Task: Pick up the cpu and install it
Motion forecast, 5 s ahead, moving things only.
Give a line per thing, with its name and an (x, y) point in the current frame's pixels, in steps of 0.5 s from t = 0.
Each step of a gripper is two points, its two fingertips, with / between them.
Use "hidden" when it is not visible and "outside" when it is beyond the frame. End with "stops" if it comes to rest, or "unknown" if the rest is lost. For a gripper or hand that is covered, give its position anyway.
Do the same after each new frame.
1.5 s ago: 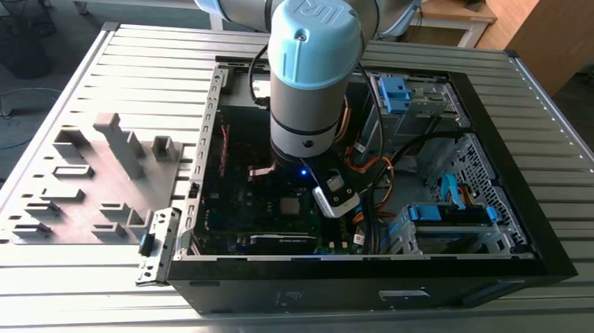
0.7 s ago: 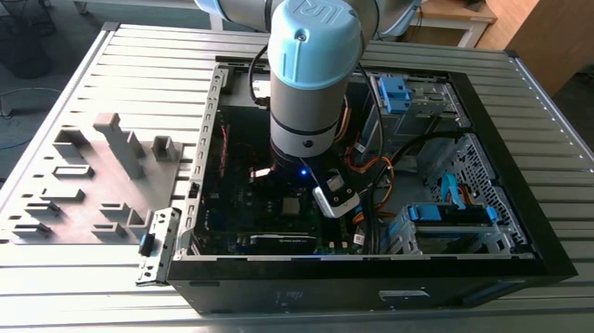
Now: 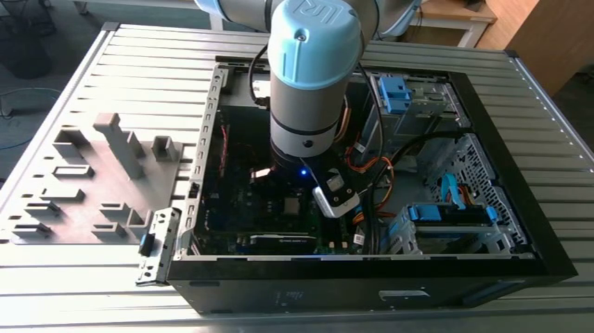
gripper: (307, 206)/(286, 208) (302, 207)/(290, 208) (297, 207)/(296, 207) stops

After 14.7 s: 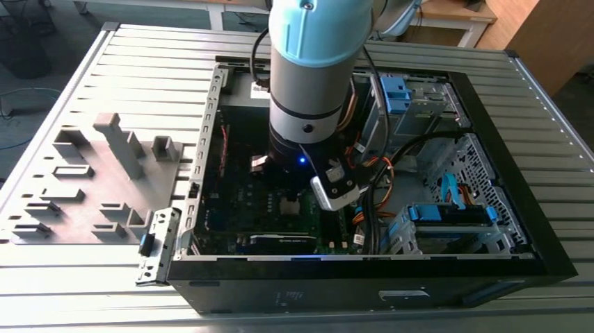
gripper: (294, 198)/(294, 198) (295, 195)/(294, 195) (295, 194)/(294, 194) (297, 194)/(296, 194) (300, 194)/(300, 194) stops

